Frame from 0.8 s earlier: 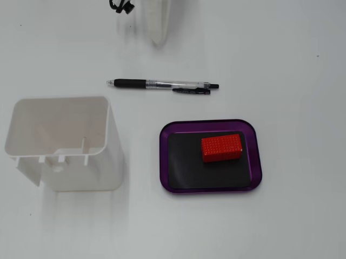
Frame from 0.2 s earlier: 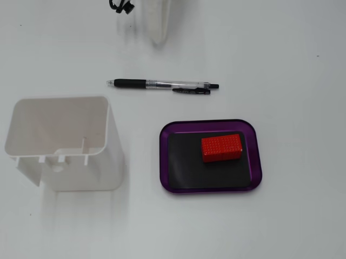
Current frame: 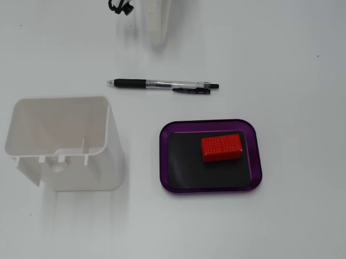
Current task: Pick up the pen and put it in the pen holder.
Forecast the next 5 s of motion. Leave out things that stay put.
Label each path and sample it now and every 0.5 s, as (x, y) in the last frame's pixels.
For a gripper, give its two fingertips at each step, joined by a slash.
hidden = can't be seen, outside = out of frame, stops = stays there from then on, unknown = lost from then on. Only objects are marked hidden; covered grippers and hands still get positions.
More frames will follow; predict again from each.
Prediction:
black and clear pen: (163, 85) (163, 85) (163, 85) (163, 85) (163, 84) (162, 83) (163, 82) (163, 74) (220, 73) (278, 77) (278, 77)
white robot gripper: (156, 44)/(162, 42) (178, 39)/(179, 34) (174, 66)/(174, 52) (164, 88)/(165, 69) (172, 92)/(171, 73) (183, 98)/(180, 76) (183, 93)/(180, 77) (179, 77)/(178, 67) (161, 54)/(163, 42) (176, 51)/(178, 33) (232, 69)/(228, 49)

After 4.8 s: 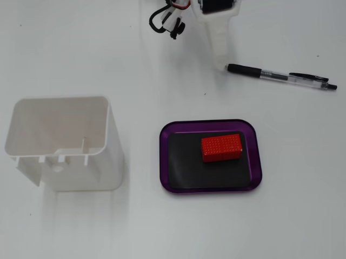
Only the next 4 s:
black and clear pen: (278, 77) (278, 77) (278, 77) (278, 77) (276, 81) (272, 87) (272, 87) (276, 83) (238, 29)
white robot gripper: (222, 71)/(219, 50) (248, 67)/(242, 47) (274, 64)/(264, 45) (238, 73)/(235, 54) (235, 73)/(233, 55) (257, 71)/(253, 55) (252, 86)/(249, 67) (245, 85)/(245, 76) outside

